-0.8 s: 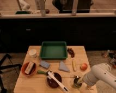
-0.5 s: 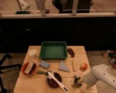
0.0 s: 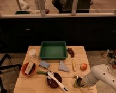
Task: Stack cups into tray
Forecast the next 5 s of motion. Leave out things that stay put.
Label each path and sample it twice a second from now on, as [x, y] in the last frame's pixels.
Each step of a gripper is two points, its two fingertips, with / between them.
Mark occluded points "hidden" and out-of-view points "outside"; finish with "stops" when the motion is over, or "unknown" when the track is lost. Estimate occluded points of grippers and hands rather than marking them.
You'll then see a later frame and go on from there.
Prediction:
green cup: [78, 83] [79, 83] [78, 80] [77, 76] [76, 70] [74, 65] [73, 64] [72, 62] [65, 58] [61, 53] [59, 51]
robot's right gripper: [83, 88]/[80, 86] [82, 87]/[80, 86] [82, 84]/[80, 83] [81, 80]/[80, 80] [80, 74]/[78, 73] [77, 68]/[75, 67] [77, 68]/[76, 67] [75, 65]/[73, 64] [69, 60]/[68, 59] [65, 54]/[63, 54] [63, 53]/[61, 53]

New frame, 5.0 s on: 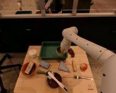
green cup: [59, 51] [59, 52] [57, 48] [56, 48] [56, 49] [56, 50] [56, 50] [56, 50] [57, 51] [58, 52] [58, 52]
robot's right gripper: [63, 53]/[61, 53] [63, 53]/[61, 53] [60, 50]/[59, 50] [59, 50]/[58, 49] [59, 50]/[57, 50] [59, 51]/[58, 51] [59, 51]/[58, 51] [60, 52]/[57, 51] [63, 52]/[55, 50] stops

